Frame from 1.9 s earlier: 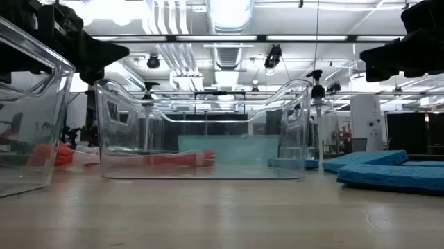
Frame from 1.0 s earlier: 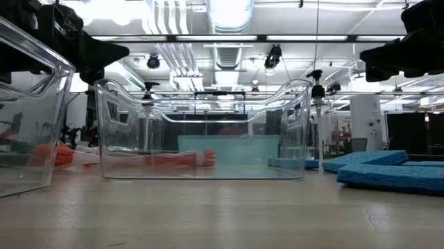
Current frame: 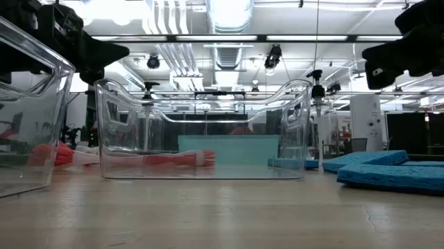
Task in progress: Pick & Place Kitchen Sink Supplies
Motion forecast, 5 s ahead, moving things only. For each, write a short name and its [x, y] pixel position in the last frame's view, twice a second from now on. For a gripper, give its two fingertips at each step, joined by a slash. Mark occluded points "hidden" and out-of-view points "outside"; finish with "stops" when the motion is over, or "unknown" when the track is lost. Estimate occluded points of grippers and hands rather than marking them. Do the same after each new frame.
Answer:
clear soap dispenser with black pump: [321, 124] [321, 124] [321, 124] [321, 124] [321, 124] [321, 124] [321, 124] [321, 124] [322, 124] [322, 123] [310, 104]
robot's right gripper: [364, 55]/[364, 55] [358, 38]/[358, 38] [346, 33]/[340, 46] [333, 67]/[337, 79] [331, 89]/[339, 93] [317, 87]/[332, 91] [311, 98]/[326, 99] [306, 103]/[319, 104] [308, 104]/[316, 105] [308, 103]/[315, 104] [298, 82]/[305, 84]

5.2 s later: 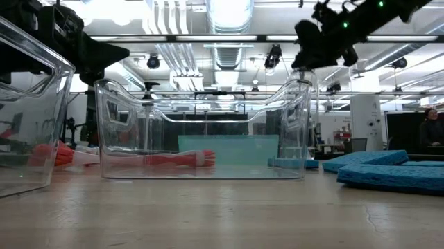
clear soap dispenser with black pump: [302, 92] [286, 69] [243, 71] [217, 90] [210, 109] [213, 122] [216, 126] [219, 129] stops
robot's right gripper: [292, 67]/[299, 69] [277, 46]/[284, 49] [234, 50]/[240, 52] [203, 71]/[209, 73] [207, 94]/[213, 96] [206, 102]/[212, 104] [210, 108]/[216, 110] [212, 110]/[218, 112] [211, 112]/[220, 114] [212, 114]/[224, 117] [220, 110]/[233, 112]

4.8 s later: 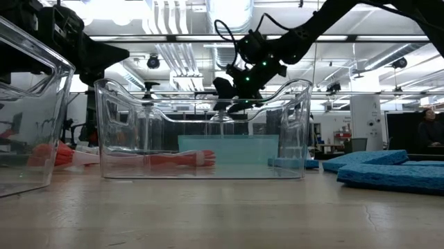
clear soap dispenser with black pump: [295, 129] [295, 129] [295, 129] [295, 129] [295, 129] [295, 129] [295, 129] [295, 129] [295, 129] [294, 128] [292, 119]
robot's right gripper: [215, 110]/[228, 112] [228, 104]/[240, 106] [242, 89]/[254, 96] [289, 91]/[305, 95] [298, 99]/[317, 102] [293, 106]/[313, 107] [291, 107]/[311, 108] [289, 110]/[308, 110] [289, 110]/[305, 110] [293, 110]/[301, 110] [289, 104]/[297, 105]

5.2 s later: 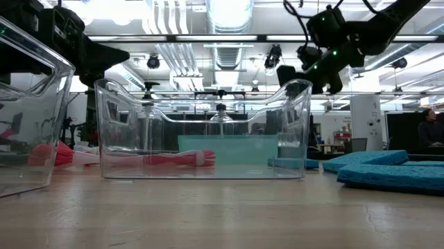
clear soap dispenser with black pump: [291, 113] [282, 90] [264, 88] [254, 105] [253, 121] [254, 128] stops
robot's right gripper: [287, 95]/[294, 95] [279, 71]/[286, 73] [259, 60]/[265, 63] [246, 84]/[253, 86] [247, 102]/[253, 103] [249, 108]/[256, 110] [248, 108]/[258, 110] [245, 98]/[258, 100] [240, 74]/[254, 78] [233, 51]/[246, 57] [223, 43]/[234, 50]

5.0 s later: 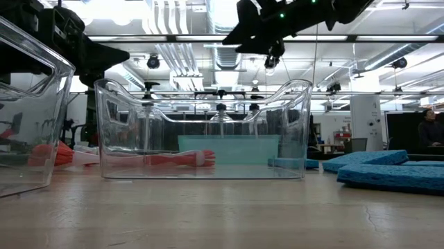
robot's left gripper: [128, 60]/[128, 60] [128, 60]/[128, 60] [128, 60]/[128, 60] [128, 60]/[128, 59] [130, 58]/[129, 57] [128, 84]/[132, 77] [123, 84]/[134, 79] [132, 92]/[143, 89] [142, 98]/[154, 98] [150, 99]/[162, 99] [153, 106]/[162, 107]
robot's right gripper: [223, 43]/[234, 50] [217, 37]/[227, 48] [218, 41]/[226, 50] [218, 39]/[225, 50] [218, 39]/[225, 49] [217, 38]/[224, 48] stops

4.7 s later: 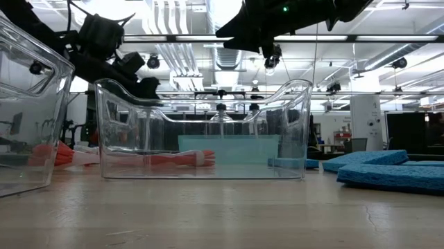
clear soap dispenser with black pump: [148, 127] [152, 118] [156, 110] [163, 101] [180, 89] [203, 88] [229, 102] [244, 117] [248, 121] stops
robot's left gripper: [151, 101]/[163, 102] [154, 104]/[160, 104] [158, 93]/[163, 93] [168, 78]/[173, 77] [180, 62]/[185, 59] [209, 67]/[213, 64] [234, 80]/[239, 77] [249, 97]/[255, 94] [253, 94]/[258, 91] [255, 96]/[261, 92] [251, 102]/[258, 98]
robot's right gripper: [217, 35]/[223, 45] [217, 35]/[223, 45] [219, 30]/[225, 41] [231, 12]/[237, 24] [239, 4]/[244, 17] [247, 3]/[252, 15] [260, 2]/[265, 14] [260, 6]/[265, 17] stops

